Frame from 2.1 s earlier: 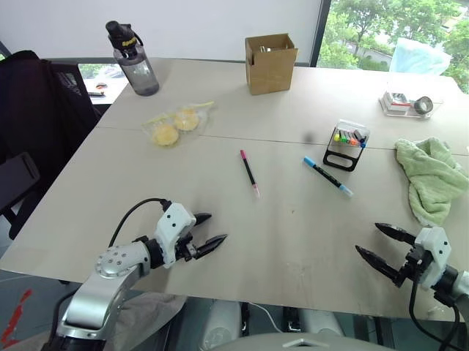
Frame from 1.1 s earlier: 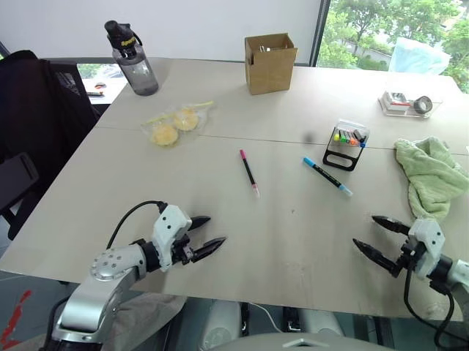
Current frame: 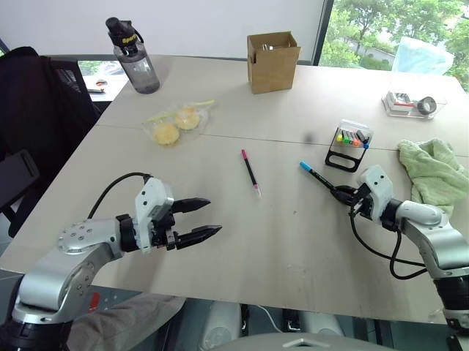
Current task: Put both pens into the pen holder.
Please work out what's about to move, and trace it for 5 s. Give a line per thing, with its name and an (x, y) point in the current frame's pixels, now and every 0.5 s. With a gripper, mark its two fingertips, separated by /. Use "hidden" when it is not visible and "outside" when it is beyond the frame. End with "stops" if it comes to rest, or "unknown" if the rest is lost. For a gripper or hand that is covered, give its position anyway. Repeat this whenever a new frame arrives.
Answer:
black pen with blue cap: (323, 181) (273, 165) (259, 171) (256, 179) (262, 190) (284, 176) (334, 133) (347, 127) (344, 134) (339, 138) (339, 139)
left gripper: (211, 202)/(222, 227) (226, 153)/(238, 153) (241, 146)/(246, 144) (257, 155)/(261, 156) (276, 170)/(281, 178) (273, 165)/(280, 175) (259, 148)/(271, 164) (259, 139)/(271, 156) (259, 138)/(272, 155) (248, 142)/(262, 155) (232, 151)/(249, 157)
right gripper: (331, 191)/(335, 186) (287, 185)/(292, 178) (272, 195)/(279, 182) (259, 203)/(269, 182) (249, 203)/(257, 184) (271, 175)/(276, 167) (318, 117)/(326, 111) (334, 110)/(342, 105) (333, 117)/(352, 105) (325, 127)/(358, 105) (317, 151)/(344, 129)

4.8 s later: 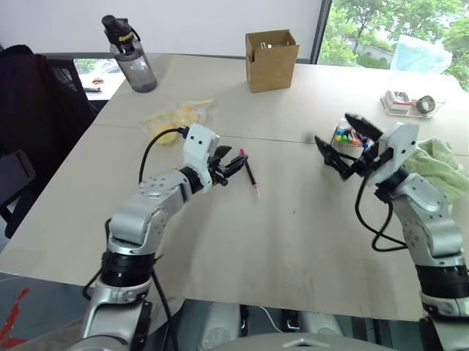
black pen with pink cap: (250, 173) (250, 173) (250, 173) (250, 174) hidden (287, 177) (295, 179) (311, 167) (333, 139) (347, 126) (349, 123)
left gripper: (232, 148)/(248, 156) (232, 155)/(249, 160) (236, 165)/(254, 167) (243, 173)/(251, 173) (243, 174)/(249, 175) (279, 176)/(283, 178) (294, 179)/(299, 182) (296, 176)/(304, 184) (292, 157)/(305, 169) (288, 143)/(302, 156) (286, 142)/(300, 154)
right gripper: (315, 136)/(345, 114) (319, 174)/(343, 152) (323, 202)/(344, 178) (323, 203)/(344, 178) (316, 198)/(336, 176) (294, 176)/(311, 168) (289, 166)/(299, 163) (296, 150)/(303, 147) (318, 119)/(326, 113) (334, 104)/(343, 98) (336, 100)/(345, 95)

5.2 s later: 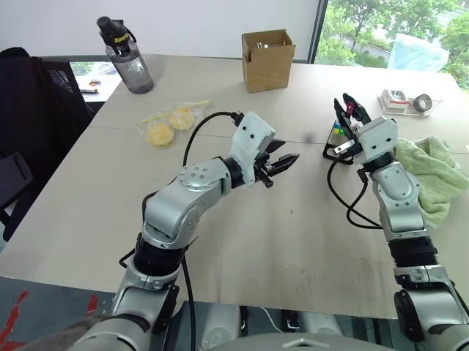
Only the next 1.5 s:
black pen with pink cap: (348, 122) (345, 122) (346, 132) (350, 134)
left gripper: (286, 142)/(300, 154) (288, 135)/(303, 148) (288, 133)/(303, 145) (243, 182)/(254, 194)
right gripper: (335, 98)/(344, 93) (334, 99)/(343, 94) (330, 104)/(369, 83) (321, 203)/(342, 182)

